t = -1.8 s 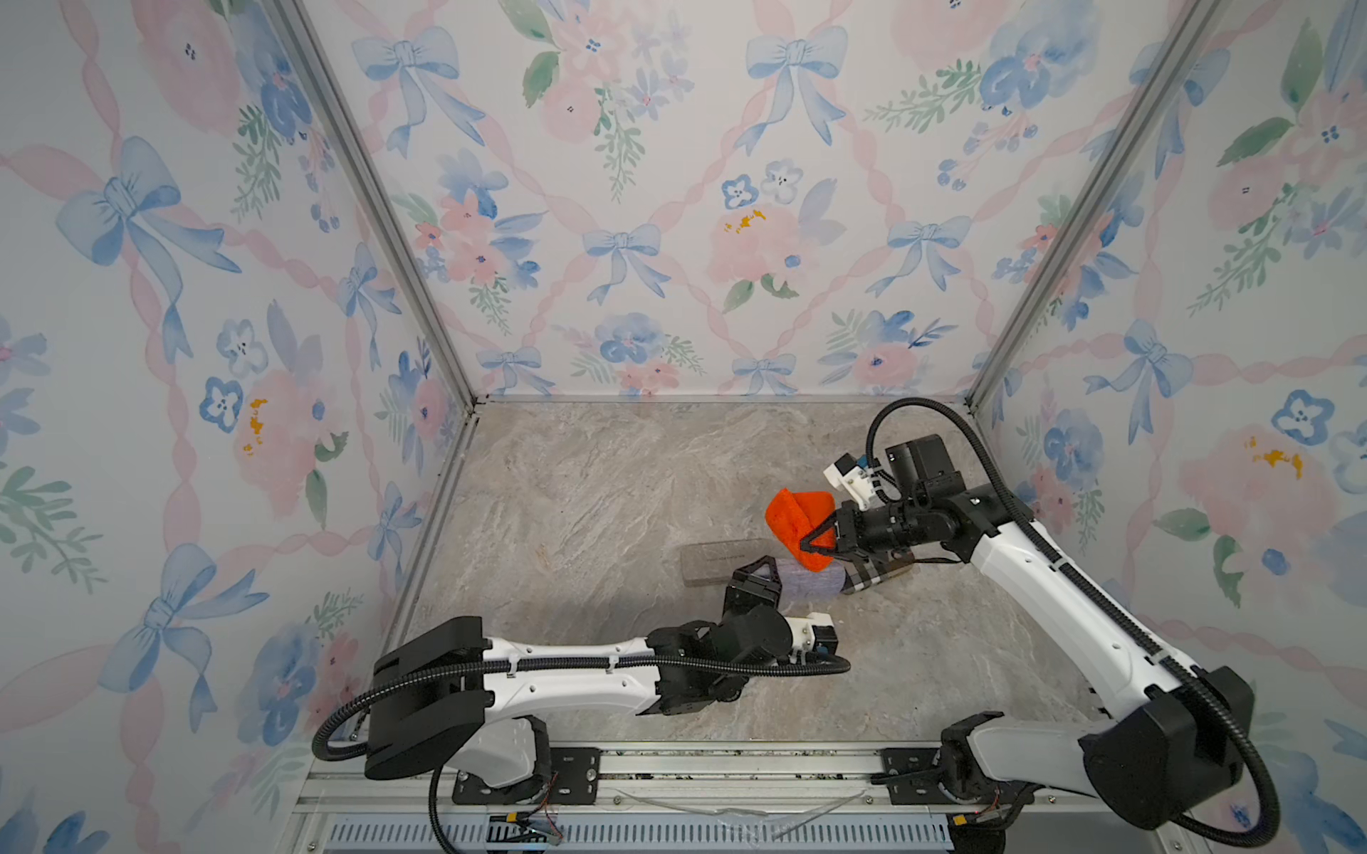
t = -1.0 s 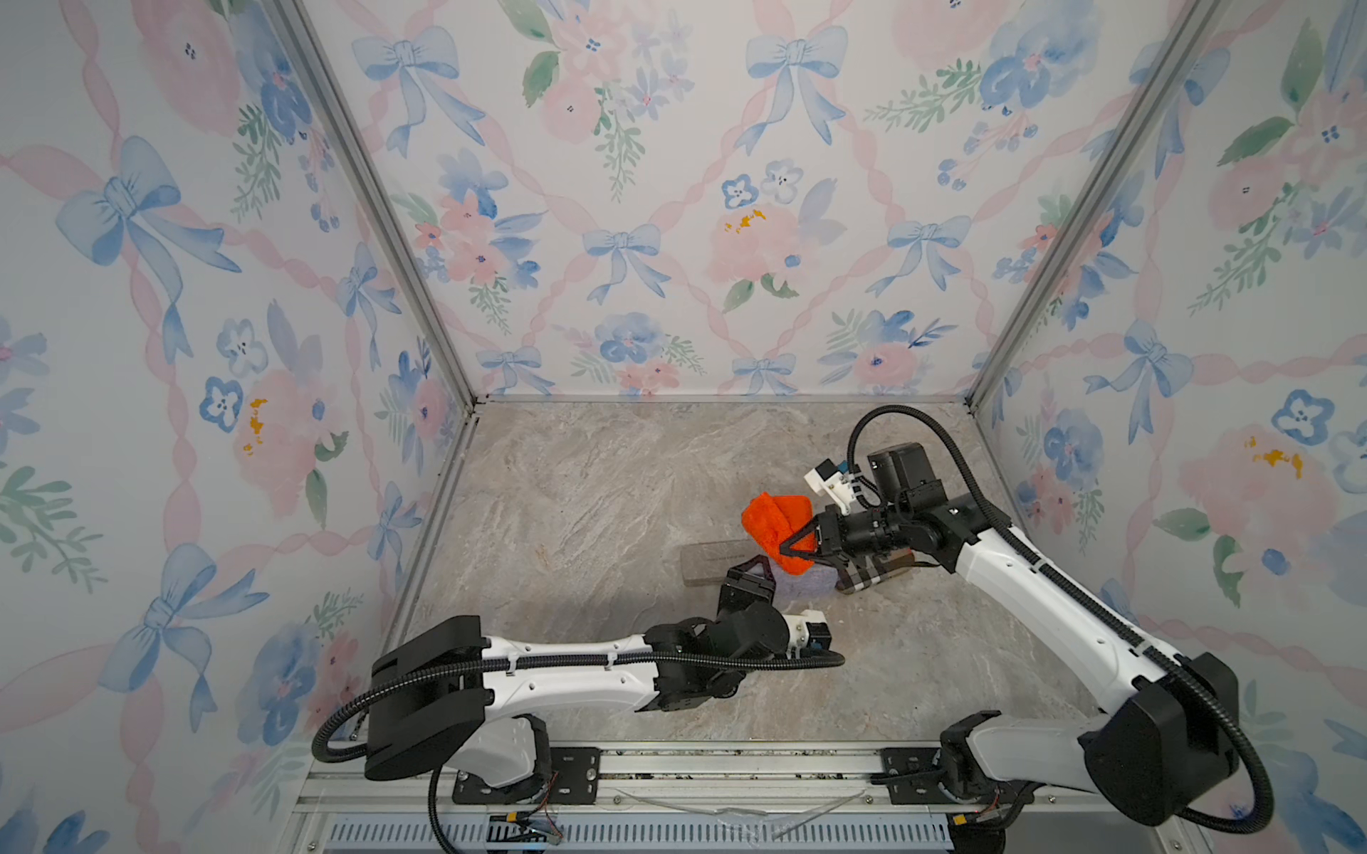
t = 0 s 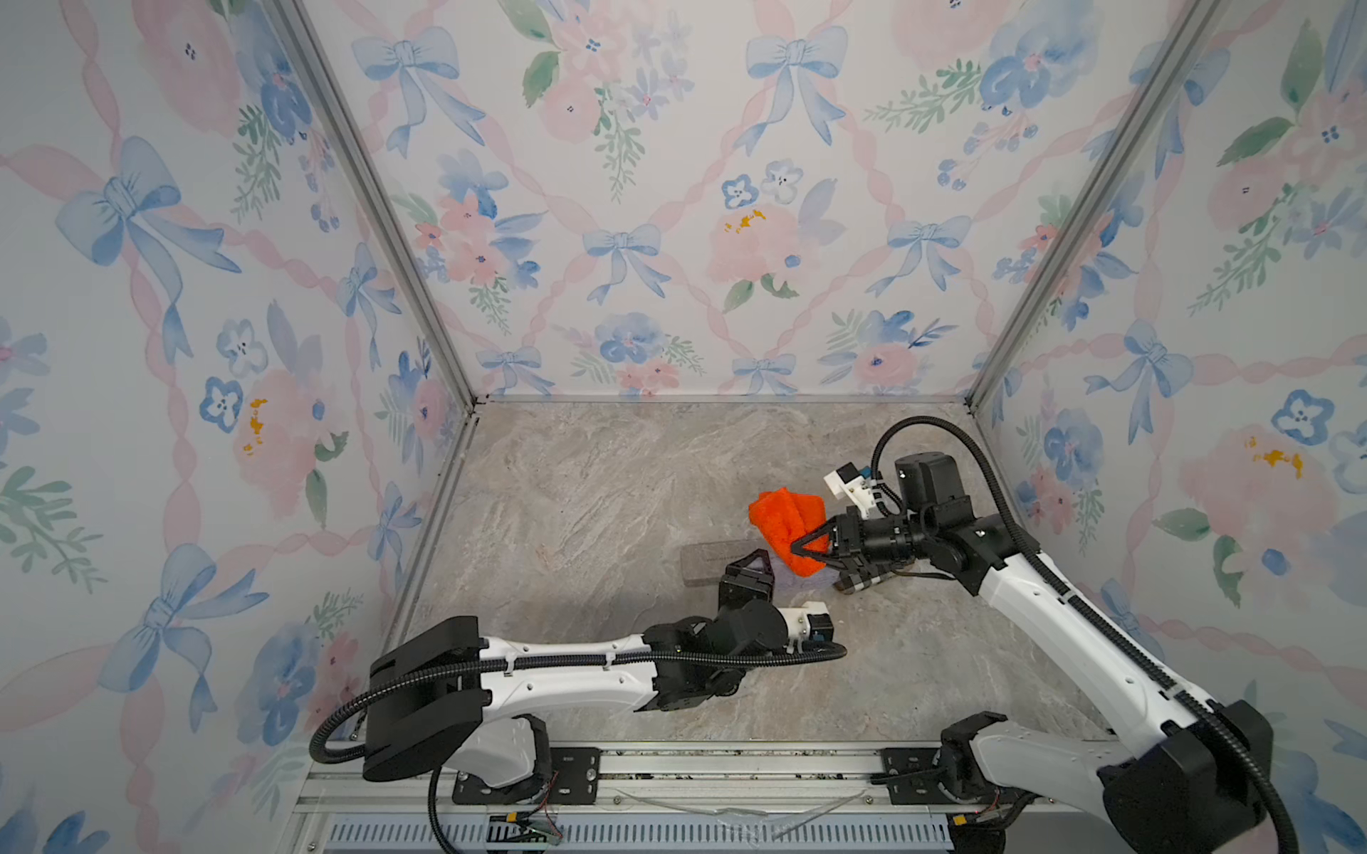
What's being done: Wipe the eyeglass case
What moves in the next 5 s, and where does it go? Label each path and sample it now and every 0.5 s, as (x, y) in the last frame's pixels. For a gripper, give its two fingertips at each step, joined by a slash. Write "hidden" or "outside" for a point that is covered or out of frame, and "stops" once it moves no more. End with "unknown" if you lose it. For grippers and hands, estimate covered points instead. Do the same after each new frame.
lavender eyeglass case: (782, 572) (772, 540) (756, 508) (736, 499) (739, 523) (738, 533) stops
orange cloth: (790, 527) (853, 508) (871, 502) (857, 498) (779, 508) (755, 512) (750, 511) (766, 501) (760, 509) (779, 482) (792, 469)
robot's left gripper: (762, 551)/(760, 580) (743, 534)/(750, 564) (719, 520)/(747, 546) (709, 524)/(736, 538) (724, 532)/(746, 544) (725, 540)/(745, 552) (724, 541)/(744, 552) (723, 544)/(743, 554) (725, 547)/(744, 557) (720, 547)/(740, 556) (724, 566)/(741, 584)
robot's right gripper: (794, 548)/(796, 550) (865, 527)/(867, 530) (858, 521)/(861, 522) (847, 521)/(850, 521) (762, 540)/(766, 537) (744, 546)/(747, 543) (746, 545)/(749, 542) (766, 521)/(769, 519) (764, 529)/(767, 527) (757, 515)/(760, 514) (813, 489)/(816, 488)

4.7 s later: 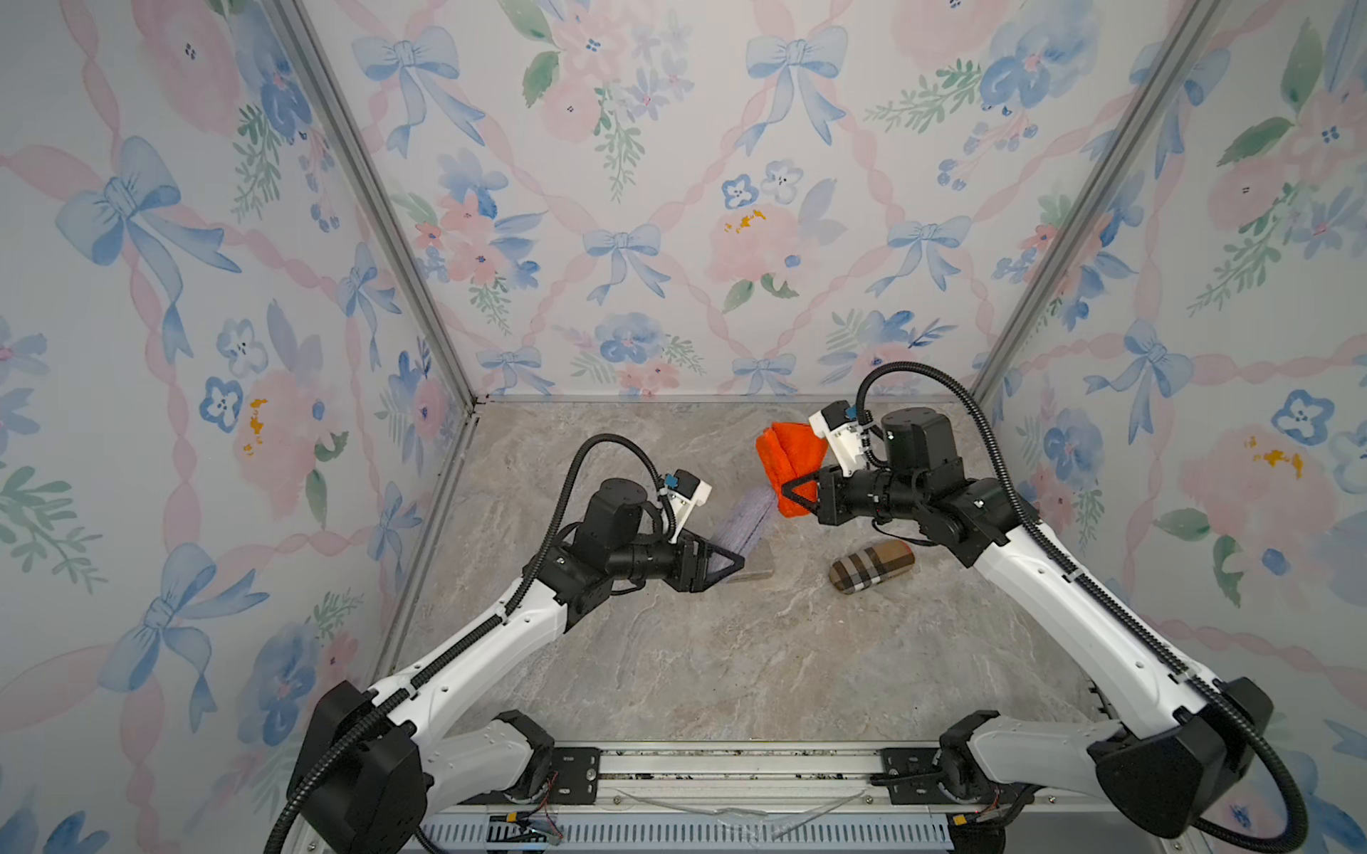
lavender eyeglass case: (741, 532) (744, 541) (747, 550) (751, 558) (755, 565) (727, 535) (725, 502) (724, 483) (735, 485) (735, 487) (731, 500)
orange cloth: (792, 463) (791, 473) (789, 483) (786, 490) (777, 487) (820, 492) (788, 505) (775, 470) (784, 440) (765, 510) (788, 444)
robot's left gripper: (721, 553)/(741, 563) (727, 569)/(742, 592) (723, 574)/(738, 597) (729, 583)/(745, 607) (730, 576)/(744, 602) (702, 548)/(721, 569) (712, 524)/(727, 535) (723, 517)/(736, 525) (729, 520)/(741, 530) (729, 518)/(739, 529) (726, 531)/(737, 541)
robot's right gripper: (783, 489)/(786, 488) (810, 501)/(812, 500) (790, 518)/(793, 518) (773, 511)/(775, 511) (774, 511)/(776, 512) (816, 515)/(818, 516) (789, 531)/(791, 529) (753, 500)/(753, 497) (765, 473)/(766, 471) (737, 532)/(738, 530) (762, 478)/(763, 476)

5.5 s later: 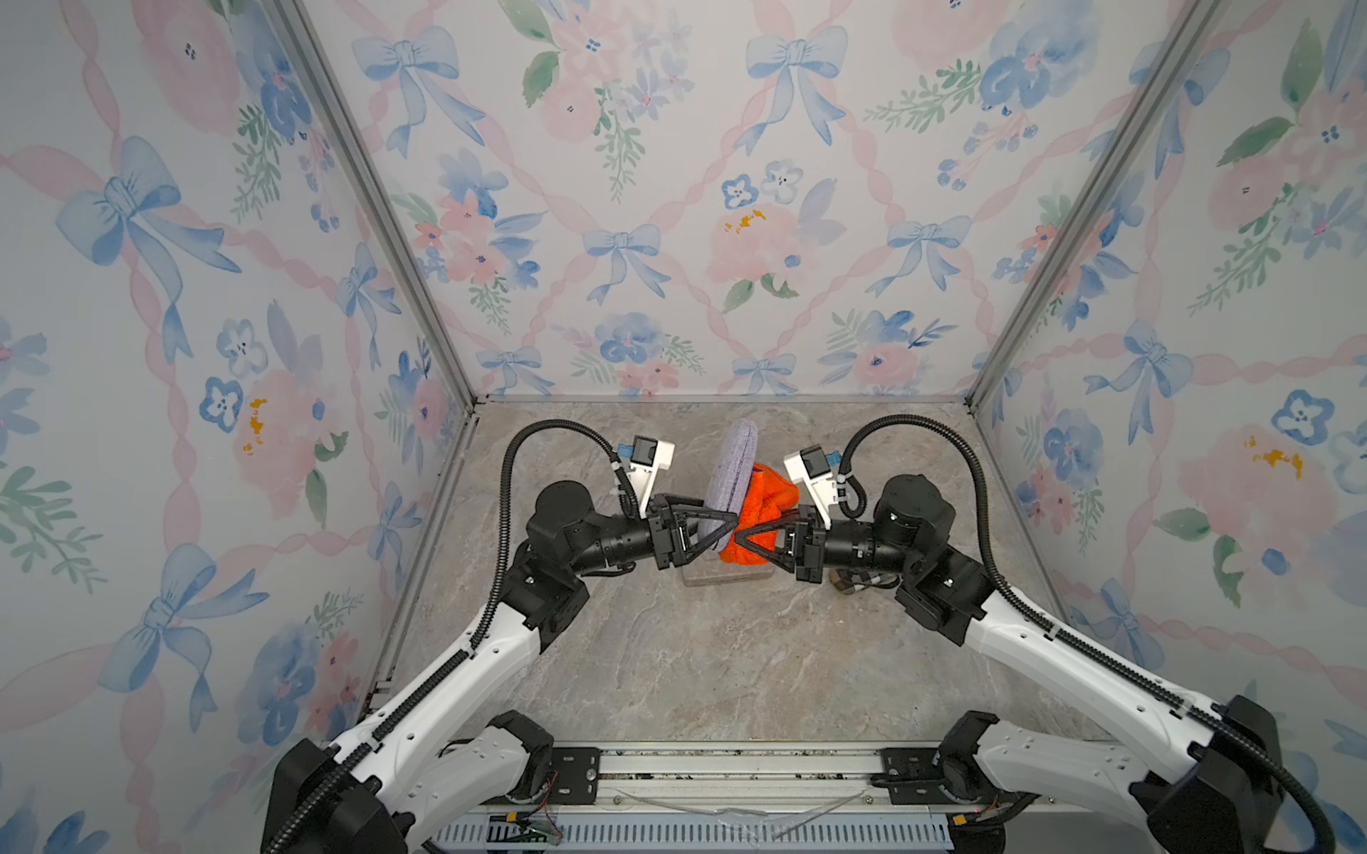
lavender eyeglass case: (728, 480) (728, 476) (733, 470) (736, 486) (740, 515) (745, 549) hidden (720, 666) (737, 662) hidden (718, 662)
orange cloth: (760, 512) (771, 491) (742, 536) (778, 472) (810, 433) (842, 487) (848, 508) (857, 519) stops
robot's left gripper: (725, 512)/(735, 522) (727, 511)/(737, 520) (729, 501)/(739, 508) (730, 521)/(738, 528) (731, 547)/(740, 553) (727, 582)/(753, 585) (689, 661)/(721, 655) (693, 686)/(736, 671) (709, 694)/(758, 676) (728, 685)/(777, 676) (712, 616)/(747, 659)
robot's right gripper: (736, 534)/(737, 532) (741, 522)/(742, 520) (717, 559)/(717, 556) (753, 500)/(754, 498) (792, 447)/(793, 445) (818, 504)/(820, 503) (826, 528)/(829, 527) (832, 539)/(835, 538) (835, 545)/(838, 544) (834, 545)/(836, 544) (828, 536)/(830, 535)

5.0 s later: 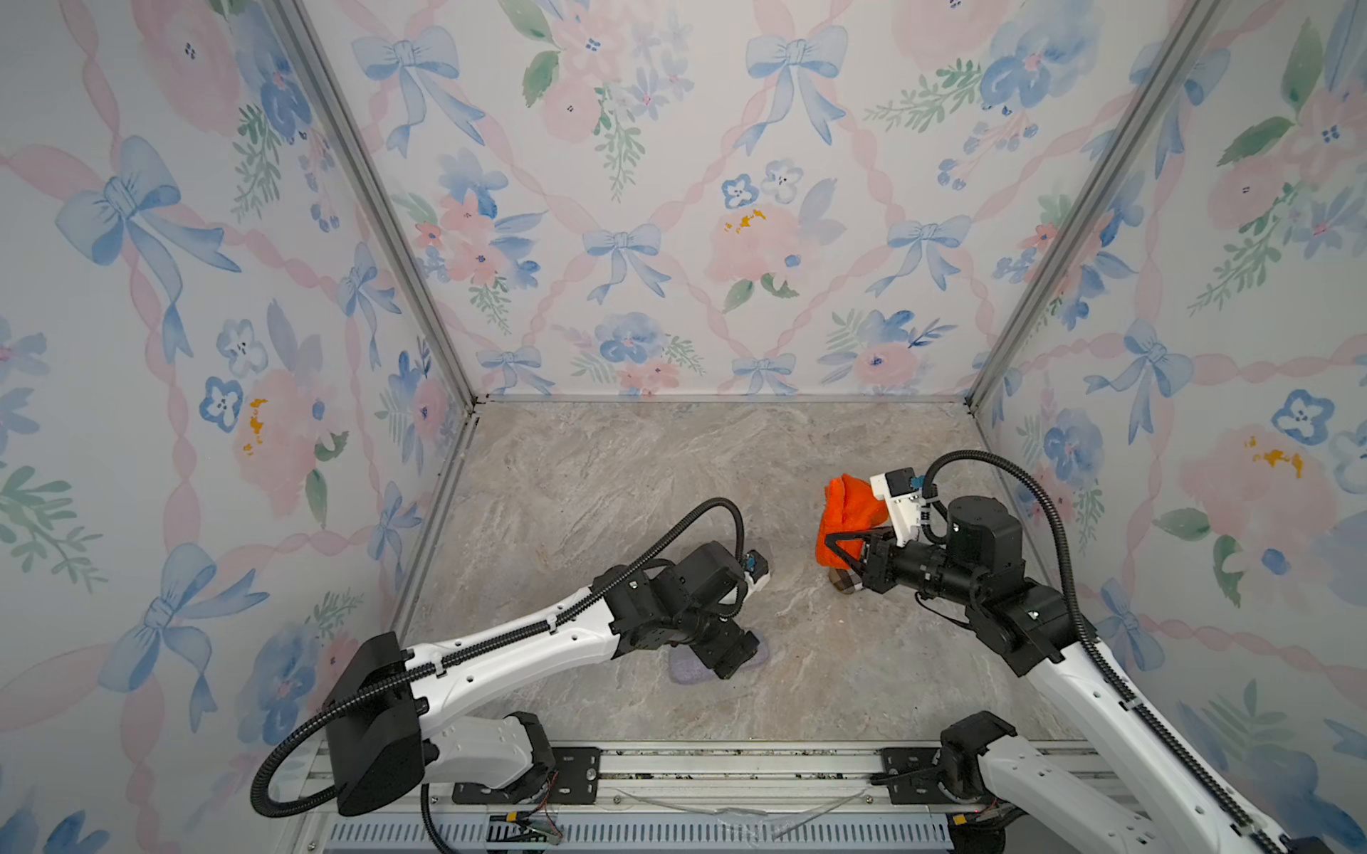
lavender eyeglass case: (718, 662) (720, 658) (724, 655) (724, 655) (745, 654) (767, 654) (775, 657) (771, 650) (771, 617) (764, 609) (762, 594)
orange cloth: (850, 521) (844, 510) (859, 502) (859, 497) (866, 504) (875, 517) (878, 531) (876, 546) (818, 586) (832, 569) (842, 552)
robot's left gripper: (715, 612)/(752, 653) (701, 628)/(722, 679) (685, 630)/(702, 678) (685, 636)/(701, 680) (701, 645)/(712, 681) (733, 642)/(744, 679) (746, 641)/(757, 682) (742, 639)/(752, 673) (761, 604)/(773, 640) (755, 592)/(769, 627) (750, 587)/(765, 623)
robot's right gripper: (828, 538)/(831, 537) (821, 527)/(824, 526) (835, 519)/(838, 518) (836, 511)/(839, 510) (842, 513)/(844, 513) (856, 537)/(859, 537) (856, 544)/(859, 545) (855, 558)/(858, 558) (799, 611)/(801, 612) (806, 592)/(808, 593) (832, 564)/(834, 566)

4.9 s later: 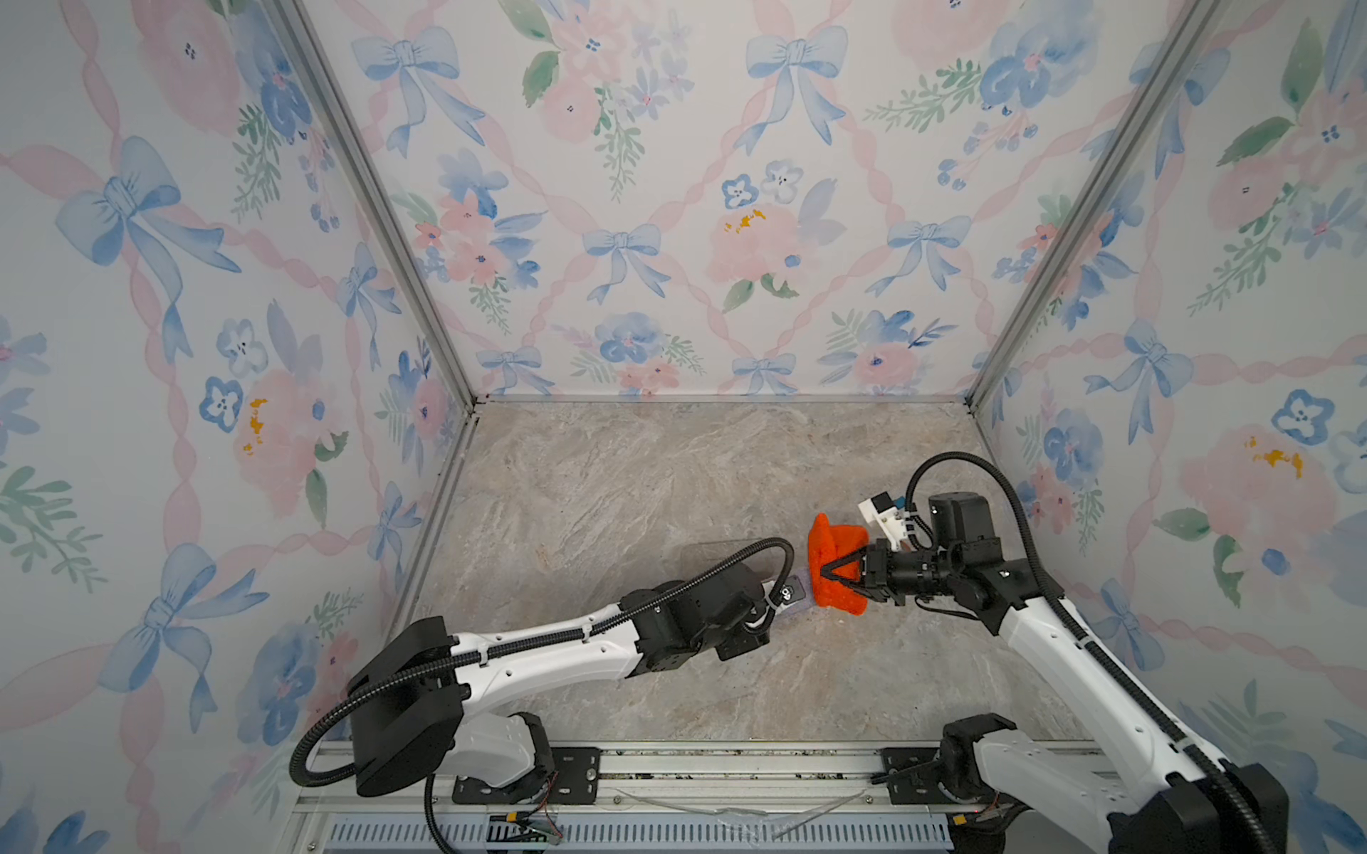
lavender eyeglass case: (763, 598) (760, 570) (775, 575) (774, 578) (770, 579) (756, 576) (747, 535) (746, 535) (747, 545) (747, 555) (754, 568)
orange cloth: (839, 562) (859, 487) (807, 524) (771, 537) (770, 541) (814, 538) (844, 531) (840, 521) (827, 512) (814, 502) (808, 499)
robot's left gripper: (751, 589)/(766, 625) (733, 560)/(742, 594) (750, 551)/(752, 582) (746, 560)/(744, 591) (745, 560)/(743, 591) (735, 557)/(736, 589) (708, 532)/(733, 562) (733, 563)/(759, 586) (727, 570)/(754, 590) (730, 571)/(756, 591) (741, 598)/(760, 628)
robot's right gripper: (822, 572)/(824, 574) (844, 501)/(846, 502) (773, 538)/(775, 540) (761, 556)/(763, 558) (784, 556)/(786, 558) (806, 555)/(808, 557) (845, 541)/(847, 542) (764, 571)/(767, 569) (767, 558)/(770, 555) (785, 525)/(788, 524) (800, 511)/(802, 510)

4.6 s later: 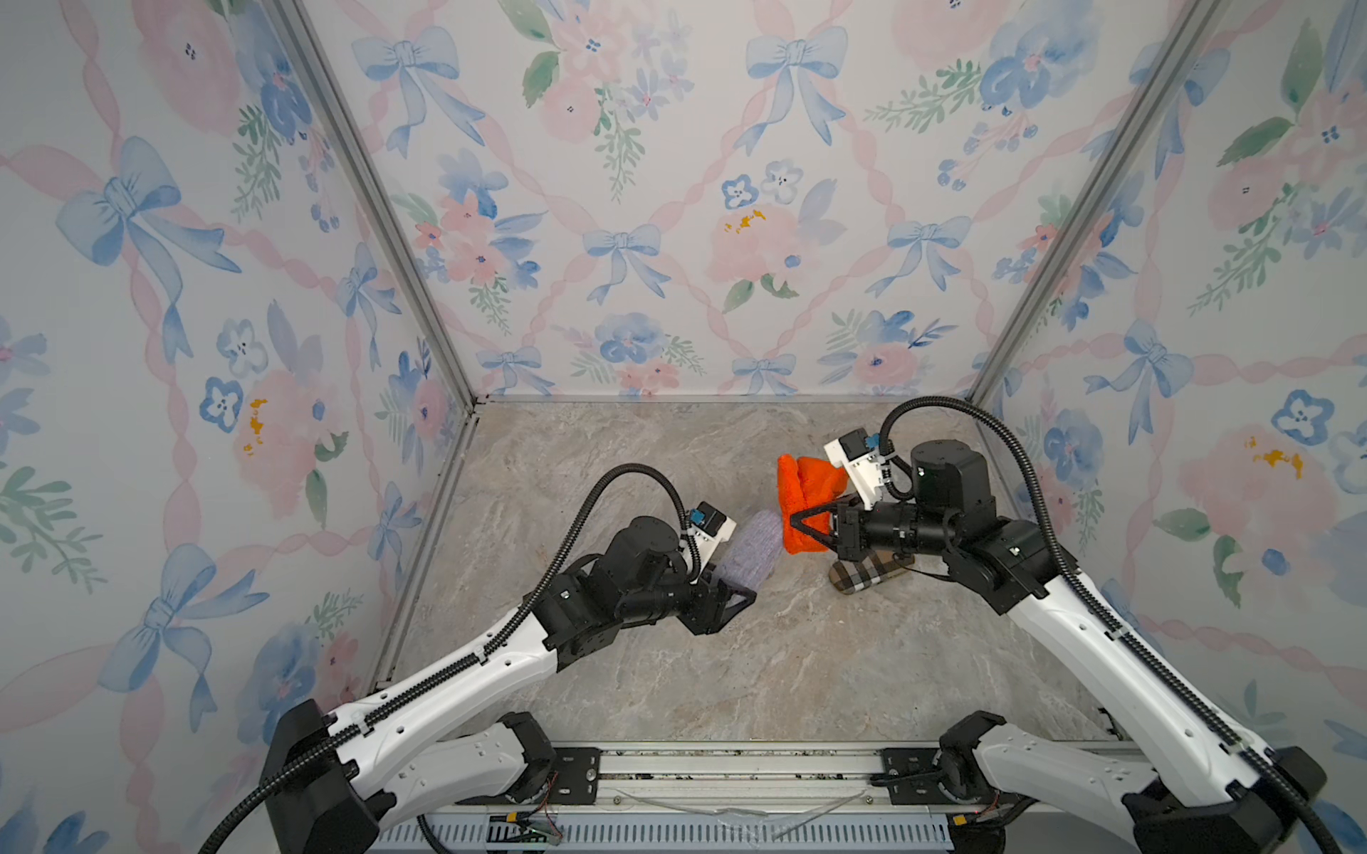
lavender eyeglass case: (748, 557) (755, 571) (763, 585) (755, 579) (749, 582) (742, 577) (723, 535) (745, 525) (752, 523) (752, 515) (763, 506)
orange cloth: (812, 500) (807, 499) (803, 497) (788, 496) (769, 500) (774, 515) (801, 540) (796, 534) (780, 544) (814, 468) (820, 480)
robot's left gripper: (727, 578)/(753, 598) (742, 596)/(761, 626) (733, 592)/(752, 621) (727, 587)/(747, 614) (723, 592)/(744, 618) (719, 592)/(738, 621) (695, 547)/(721, 568) (735, 546)/(755, 563) (740, 548)/(760, 560) (739, 541)/(757, 553) (750, 534)/(764, 548)
robot's right gripper: (793, 517)/(796, 516) (790, 521)/(792, 520) (795, 525)/(797, 525) (779, 516)/(781, 517) (762, 522)/(763, 523) (771, 533)/(772, 534) (799, 560)/(799, 562) (779, 539)/(779, 539) (755, 562)/(755, 561) (803, 482)/(803, 481) (804, 497)/(803, 496)

